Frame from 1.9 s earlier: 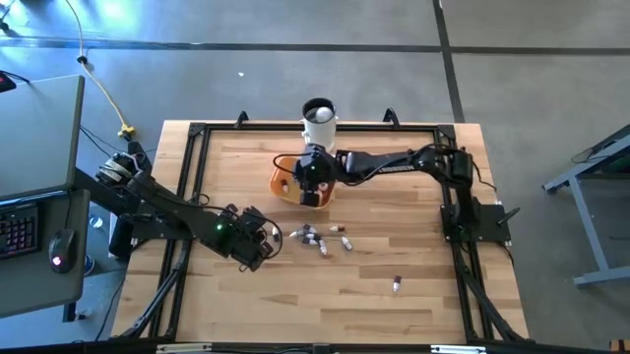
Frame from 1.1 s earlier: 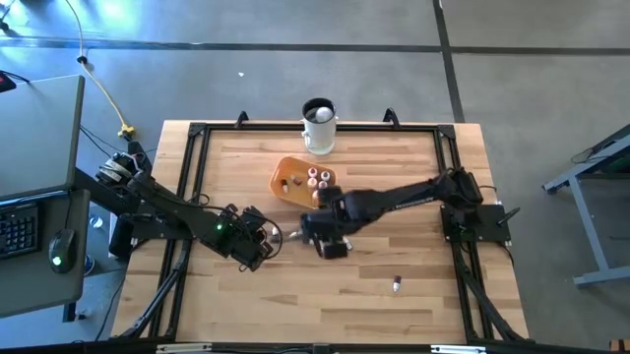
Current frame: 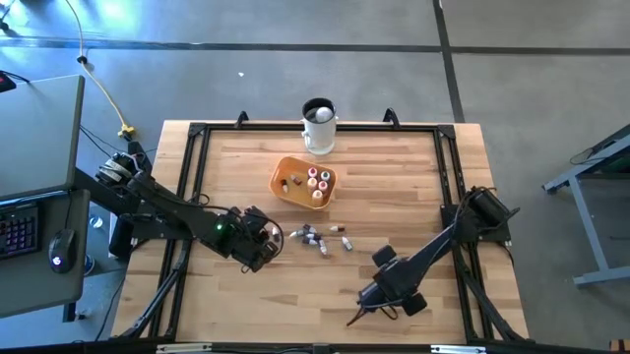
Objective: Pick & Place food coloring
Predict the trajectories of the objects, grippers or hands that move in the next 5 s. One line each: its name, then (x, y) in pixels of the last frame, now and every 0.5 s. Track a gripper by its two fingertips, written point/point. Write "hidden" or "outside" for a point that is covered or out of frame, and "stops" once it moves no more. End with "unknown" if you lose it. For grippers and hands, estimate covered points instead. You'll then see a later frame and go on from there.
purple food coloring bottle: hidden hidden hidden (297, 213) hidden hidden (300, 192) stops
robot's left gripper: (264, 226)/(269, 232) (270, 229)/(275, 235) (270, 230)/(276, 235) (270, 229)/(275, 235) (269, 227)/(274, 233) (269, 232)/(273, 238) (268, 241)/(274, 245) (270, 232)/(277, 235) (272, 236)/(278, 238) (270, 236)/(277, 238) (275, 233)/(281, 237)
robot's right gripper: (404, 284)/(397, 275) (401, 280)/(395, 272) (371, 270)/(369, 266) (299, 212)/(299, 208) (299, 195)/(299, 188) (294, 199)/(293, 188) (332, 198)/(330, 188) (367, 189)/(368, 179) (358, 197)/(364, 187) (351, 224)/(350, 212) (351, 223)/(350, 211)

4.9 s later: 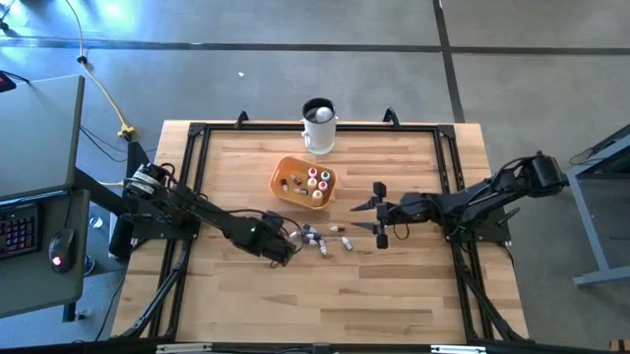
robot's left gripper: (273, 236)/(279, 239) (274, 228)/(272, 235) (273, 223)/(270, 229) (271, 223)/(267, 229) (267, 225)/(266, 228) (297, 207)/(297, 212) (296, 180)/(296, 187) (295, 180)/(296, 189) (293, 212)/(295, 222) (273, 208)/(276, 218) (280, 224)/(284, 233)
robot's right gripper: (351, 223)/(350, 211) (351, 223)/(350, 211) (351, 223)/(350, 212) (351, 223)/(350, 212) (351, 223)/(350, 212) (351, 223)/(350, 212) (351, 224)/(351, 212) (343, 238)/(342, 227) (336, 241)/(338, 229) (347, 243)/(351, 233) (347, 247)/(351, 237)

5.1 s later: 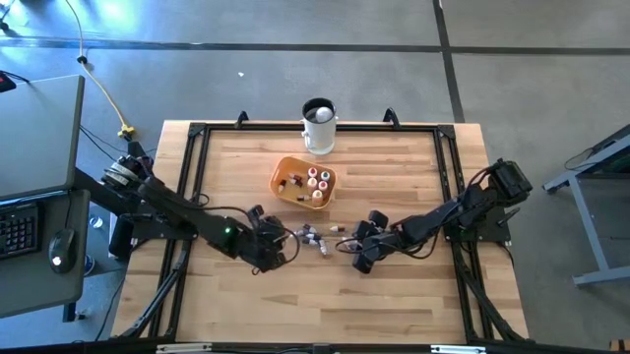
dark food coloring bottle: (297, 233) (297, 233) hidden hidden hidden hidden hidden hidden hidden hidden (296, 185)
gray-label food coloring bottle: (346, 243) (347, 243) (346, 243) (346, 243) (346, 243) (346, 244) (346, 245) (346, 246) (341, 241) (326, 227) (314, 216)
robot's left gripper: (284, 226)/(288, 235) (290, 229)/(295, 237) (299, 229)/(302, 238) (300, 232)/(301, 236) (298, 214)/(300, 219) (297, 189)/(299, 194) (295, 182)/(298, 189) (295, 180)/(300, 190) (295, 180)/(300, 190) (304, 190)/(308, 202) (304, 206)/(307, 219)
robot's right gripper: (349, 246)/(353, 237) (344, 248)/(347, 238) (343, 251)/(346, 241) (343, 251)/(346, 241) (343, 252)/(346, 241) (343, 252)/(346, 241) (344, 254)/(346, 244) (345, 255)/(347, 244) (346, 254)/(348, 244) (341, 250)/(342, 246) (306, 215)/(308, 210)

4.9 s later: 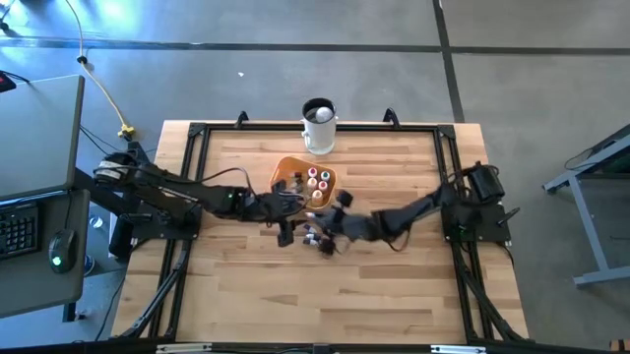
gray-label food coloring bottle: (314, 216) hidden hidden (292, 193) (292, 193) (292, 193) (292, 193) (292, 193) hidden hidden hidden
robot's left gripper: (306, 208)/(308, 220) (284, 199)/(289, 211) (281, 200)/(285, 212) (285, 215)/(288, 227) (306, 233)/(306, 245) (311, 239)/(310, 252) (312, 235)/(311, 242) (314, 231)/(315, 236) (290, 187)/(291, 191) (290, 175)/(294, 184) (307, 191)/(310, 201)
robot's right gripper: (311, 220)/(313, 216) (295, 194)/(296, 189) (293, 182)/(295, 175) (301, 197)/(302, 186) (339, 226)/(340, 215) (337, 242)/(336, 232) (344, 232)/(344, 222) (343, 234)/(342, 224) stops

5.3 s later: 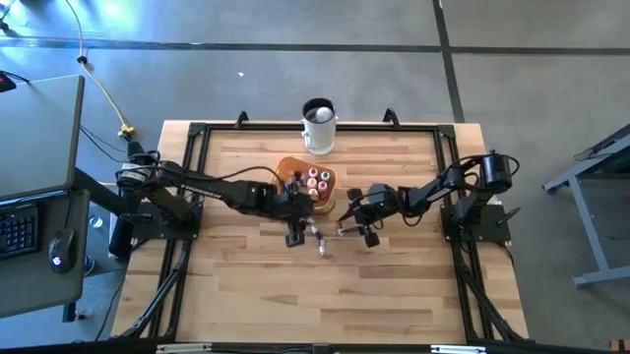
robot's left gripper: (310, 212)/(311, 222) (308, 222)/(308, 233) (307, 217)/(307, 227) (307, 216)/(307, 225) (304, 219)/(304, 222) (294, 187)/(294, 192) (294, 178)/(295, 186) (296, 184)/(297, 192) (296, 190)/(297, 198) (296, 190)/(297, 198) (286, 179)/(288, 187)
robot's right gripper: (341, 232)/(338, 223) (339, 233)/(336, 224) (339, 233)/(336, 224) (339, 233)/(336, 223) (339, 232)/(336, 223) (339, 232)/(336, 223) (341, 241)/(337, 232) (336, 265)/(332, 255) (347, 258)/(347, 247) (358, 255)/(359, 245) (360, 253)/(360, 248)

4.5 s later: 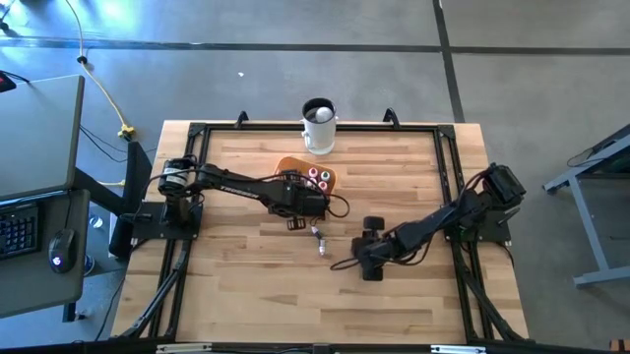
robot's left gripper: (296, 190)/(297, 198) (286, 179)/(288, 187) (253, 165)/(257, 173) (249, 174)/(254, 181) (242, 180)/(247, 186) (247, 184)/(252, 191) (251, 185)/(255, 192) stops
robot's right gripper: (358, 255)/(359, 245) (360, 253)/(360, 248) (313, 234)/(313, 230) (298, 178)/(298, 174) (296, 181)/(297, 173) (302, 207)/(302, 197) (316, 247)/(320, 238) (321, 242)/(325, 233) (324, 249)/(327, 241) (356, 234)/(363, 227) (375, 246)/(384, 242)

